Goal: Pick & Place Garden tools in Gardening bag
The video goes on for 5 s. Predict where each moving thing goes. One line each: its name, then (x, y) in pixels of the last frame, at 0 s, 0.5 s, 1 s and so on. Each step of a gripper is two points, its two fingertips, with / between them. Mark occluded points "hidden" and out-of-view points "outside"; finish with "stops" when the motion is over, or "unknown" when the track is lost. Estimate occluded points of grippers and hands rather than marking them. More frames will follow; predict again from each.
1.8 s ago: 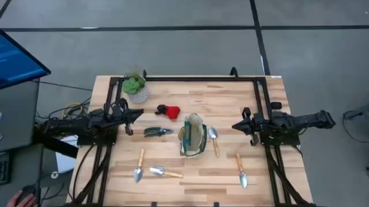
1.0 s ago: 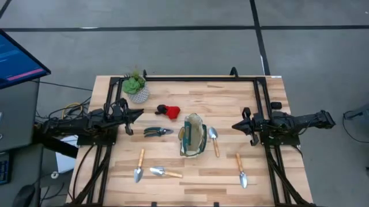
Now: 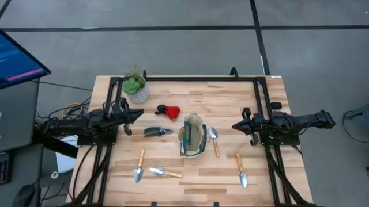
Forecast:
red and black gloves: (168, 112) (168, 112) (168, 112) (168, 112) (168, 112) (168, 112) (169, 112) (168, 106) (167, 100) (170, 95) (183, 106)
robot's left gripper: (144, 112)/(144, 112) (136, 101)/(136, 101) (135, 88)/(135, 88) (171, 88)/(169, 94) (179, 93)/(181, 102) (176, 102)/(176, 110) (173, 107)/(173, 115) (170, 113)/(170, 117) (171, 103)/(171, 103) (170, 90)/(170, 90) (189, 107)/(189, 108)

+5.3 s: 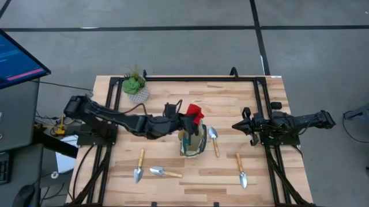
red and black gloves: (193, 114) (197, 122) (199, 125) (198, 126) (197, 126) (198, 129) (195, 134) (193, 135) stops
robot's left gripper: (197, 114)/(197, 114) (201, 123)/(201, 123) (204, 125)/(204, 125) (201, 126)/(202, 126) (200, 127)/(201, 128) (198, 129)/(203, 133) (190, 130)/(196, 133) (187, 132)/(193, 137) (177, 126)/(182, 131) (164, 118)/(169, 124) (149, 119)/(155, 127)

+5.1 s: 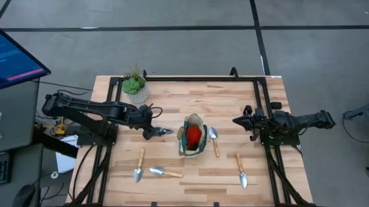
wooden-handled narrow trowel: (140, 167) (140, 167) (140, 167) (140, 167) (140, 167) (139, 166) (146, 154) (158, 141) (171, 131) (180, 123) (177, 123)
robot's left gripper: (147, 121)/(153, 129) (141, 131)/(147, 138) (132, 147)/(140, 151) (134, 152)/(143, 154) (139, 154)/(148, 155) (141, 157)/(144, 157) (149, 148)/(149, 148) (157, 118)/(157, 118) (173, 112)/(173, 112) (182, 123)/(182, 123) (175, 120)/(175, 121)
robot's right gripper: (233, 120)/(233, 120) (239, 112)/(239, 112) (244, 109)/(244, 109) (244, 107)/(244, 107) (244, 107)/(244, 107) (244, 107)/(244, 107) (244, 107)/(244, 107) (244, 107)/(244, 107) (243, 105)/(243, 105) stops

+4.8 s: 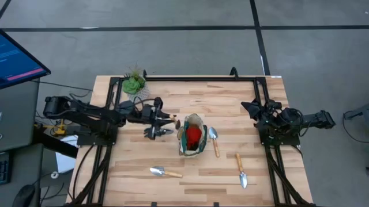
wooden-handled narrow trowel: (176, 122) (179, 124) (182, 128) stops
robot's left gripper: (174, 120)/(174, 120) (178, 122)/(178, 122) (182, 125)/(182, 126) (184, 127)/(184, 128) (184, 128)/(184, 131) (178, 121)/(177, 130) (164, 113)/(164, 121) (156, 137)/(154, 144) (159, 156)/(158, 164) (161, 161)/(162, 167) (161, 134)/(163, 138)
robot's right gripper: (242, 102)/(242, 102) (243, 101)/(243, 101) (243, 101)/(243, 101) (243, 100)/(243, 100) (244, 99)/(244, 98) (244, 98)/(244, 98) (246, 96)/(246, 96) (249, 94)/(249, 94) (249, 94)/(249, 94) (240, 108)/(240, 108) (245, 105)/(244, 105)

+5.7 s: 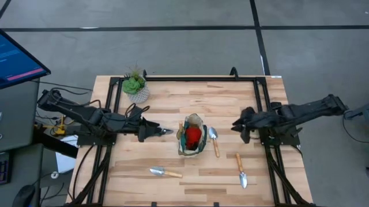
robot's left gripper: (159, 125)/(161, 129) (158, 126)/(161, 130) (158, 126)/(161, 130) (163, 154)/(163, 160) (155, 164)/(154, 171) (145, 158)/(145, 165) (148, 151)/(148, 157) stops
robot's right gripper: (230, 129)/(232, 125) (234, 144)/(240, 138) (240, 153)/(242, 144) (241, 155)/(243, 146) (233, 160)/(235, 153) (211, 164)/(211, 155) (190, 172)/(188, 162) (173, 182)/(173, 171) (166, 184)/(168, 174) (171, 177)/(173, 167) (167, 176)/(169, 166)

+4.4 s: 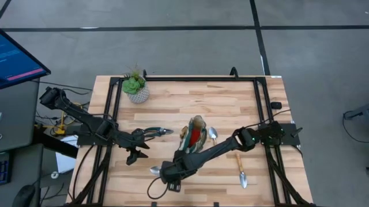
wooden-handled wide trowel: (165, 172) (165, 172) (165, 172) (165, 172) (165, 172) (165, 172) (165, 172) (166, 172) (164, 172) (156, 160) (153, 135)
robot's left gripper: (149, 150)/(148, 157) (149, 150)/(148, 157) (148, 155)/(146, 162) (149, 162)/(146, 170) (150, 162)/(148, 170) (150, 162)/(148, 170) (150, 162)/(148, 170) (150, 162)/(148, 170) (150, 162)/(148, 170) (141, 151)/(136, 158) (120, 128)/(112, 136)
robot's right gripper: (171, 179)/(173, 169) (169, 177)/(171, 167) (174, 189)/(177, 178) (169, 192)/(173, 182) (168, 184)/(171, 174) (171, 181)/(173, 171) (172, 177)/(173, 171) (172, 180)/(173, 172) (172, 176)/(173, 174) (163, 168)/(164, 166) (160, 142)/(162, 140)

